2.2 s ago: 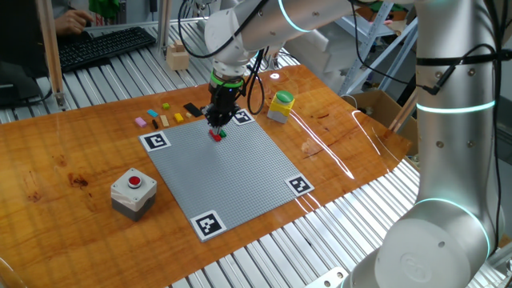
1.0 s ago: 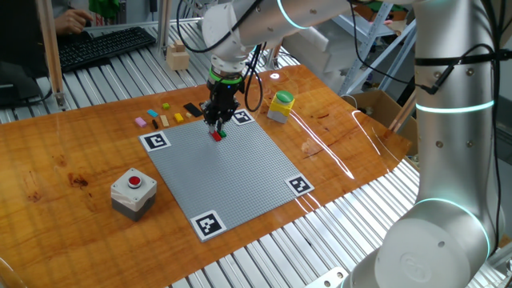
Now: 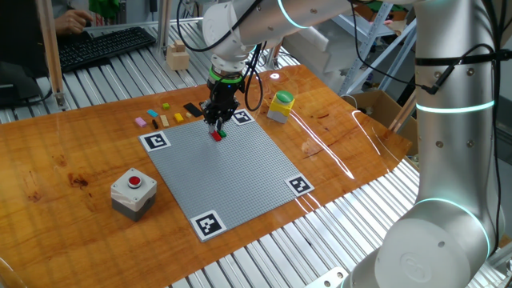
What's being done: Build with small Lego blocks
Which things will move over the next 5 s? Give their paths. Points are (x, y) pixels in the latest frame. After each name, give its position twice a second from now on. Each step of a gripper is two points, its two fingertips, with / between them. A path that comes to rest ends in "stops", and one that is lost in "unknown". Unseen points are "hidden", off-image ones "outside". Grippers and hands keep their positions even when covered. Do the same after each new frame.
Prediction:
gripper: (212, 131)/(217, 130) (212, 131)/(217, 130) (212, 130)/(218, 128) (205, 115)/(211, 114) (203, 113)/(209, 112) (198, 110)/(204, 109) (193, 111)/(203, 109) (191, 112)/(201, 109) (190, 113)/(199, 110) stops

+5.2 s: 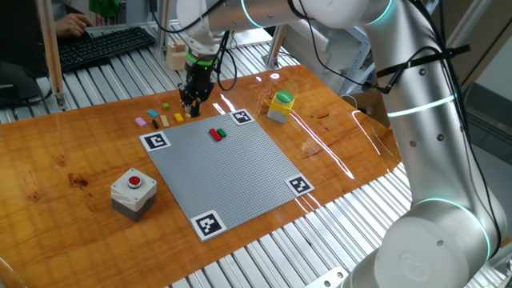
flat black Lego plate: (192, 110) (194, 110) (198, 116) (204, 126) (205, 133) (204, 136) stops
gripper: (189, 112)/(196, 110) (191, 109)/(198, 107) (197, 120)/(205, 118) (202, 130)/(210, 129) (201, 133)/(209, 132) (201, 137)/(209, 135) (201, 139)/(209, 137) (200, 139)/(210, 137) (199, 139)/(210, 136) (204, 137)/(205, 136) (205, 136)/(205, 136)

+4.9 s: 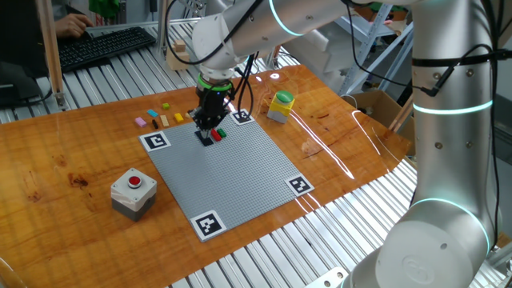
gripper: (205, 136)/(205, 136) (204, 138)/(204, 138) (205, 137)/(205, 137) (205, 135)/(205, 135) (205, 134)/(205, 134) (205, 132)/(205, 132) (204, 135)/(204, 135) (204, 130)/(204, 130) (201, 125)/(201, 125) (192, 117)/(197, 116) (187, 113)/(192, 112)

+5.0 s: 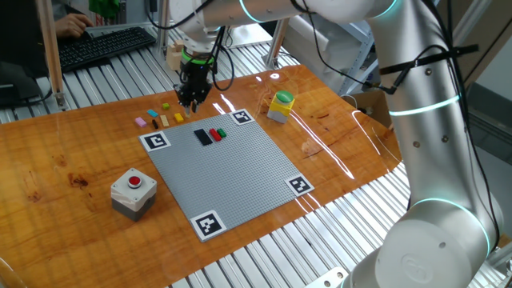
tiny beige Lego brick: (188, 115) (188, 115) (188, 115) (188, 115) (188, 115) (187, 116) (191, 124) (195, 131) (198, 136) stops
gripper: (187, 113)/(192, 112) (186, 114)/(191, 113) (186, 116)/(191, 114) (187, 116)/(189, 115) (186, 115)/(187, 114) (188, 120)/(190, 119) (193, 130)/(195, 130) (197, 136)/(199, 135) stops

